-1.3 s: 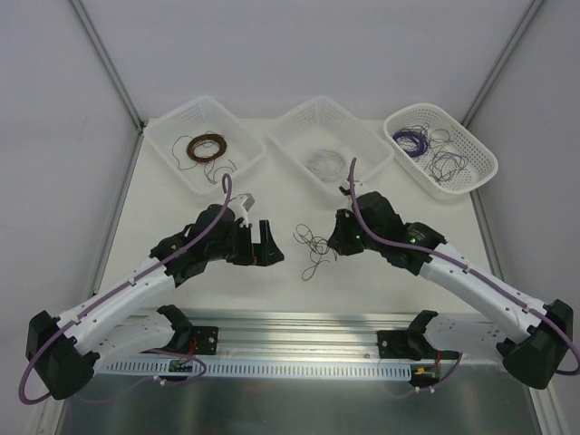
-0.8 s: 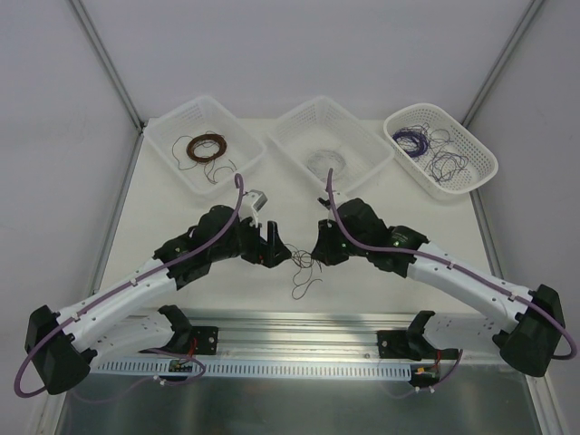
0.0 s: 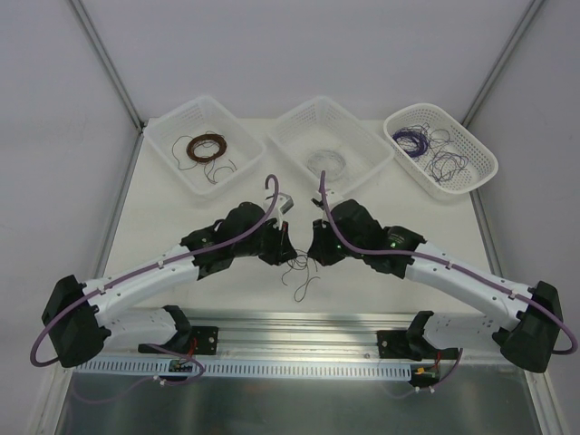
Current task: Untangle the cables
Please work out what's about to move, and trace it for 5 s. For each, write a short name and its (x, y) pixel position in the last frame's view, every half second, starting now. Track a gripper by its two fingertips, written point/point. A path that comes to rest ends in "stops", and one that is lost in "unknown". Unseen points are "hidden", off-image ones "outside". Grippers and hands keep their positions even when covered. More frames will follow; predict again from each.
thin dark brown cable: (295, 264) (270, 241) (240, 183) (213, 134) (203, 160) stops
thin dark brown cable: (305, 277) (322, 266) (338, 269) (350, 274) (350, 274) (349, 273) (344, 271) (317, 269) (291, 268) (281, 272) (279, 250)
robot's left gripper: (296, 253)/(297, 253) (267, 229)/(268, 229) (222, 180)/(223, 180) (202, 120)/(203, 119) (192, 142)/(221, 135) (192, 196)/(222, 189) (214, 243)/(238, 237) (240, 257)/(264, 252) (263, 251)/(286, 245) (282, 248)/(289, 246) (281, 237)/(282, 237)
robot's right gripper: (310, 253)/(310, 253) (349, 260)/(349, 260) (368, 261)/(374, 261) (354, 261)/(384, 262) (358, 263)/(390, 263) (352, 266)/(382, 265) (352, 271)/(366, 270) (341, 270)/(341, 270) (299, 262)/(299, 262) (289, 266)/(289, 266) (290, 267)/(310, 257)

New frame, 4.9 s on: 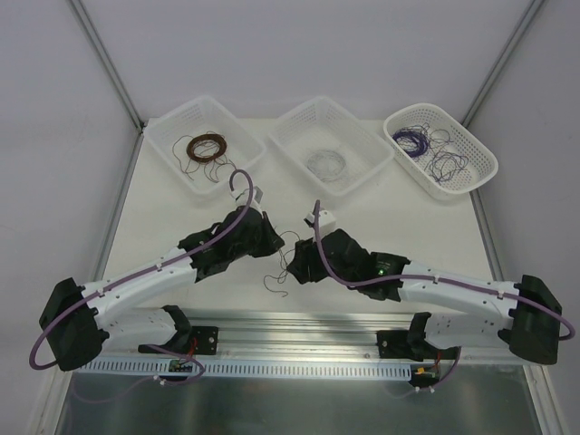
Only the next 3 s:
thin dark brown cable: (282, 264) (255, 166) (209, 118) (217, 163) stops
robot's left gripper: (283, 241)/(283, 241) (237, 139)/(238, 139) (194, 104)/(205, 99) (172, 152)/(201, 139) (138, 200)/(176, 192) (131, 239)/(170, 232) (121, 259)/(158, 247)
robot's right gripper: (288, 267)/(303, 260) (332, 260)/(363, 250) (365, 260)/(398, 254) (388, 257)/(424, 255) (432, 245)/(469, 251) (468, 254)/(499, 263) (468, 257)/(499, 264)

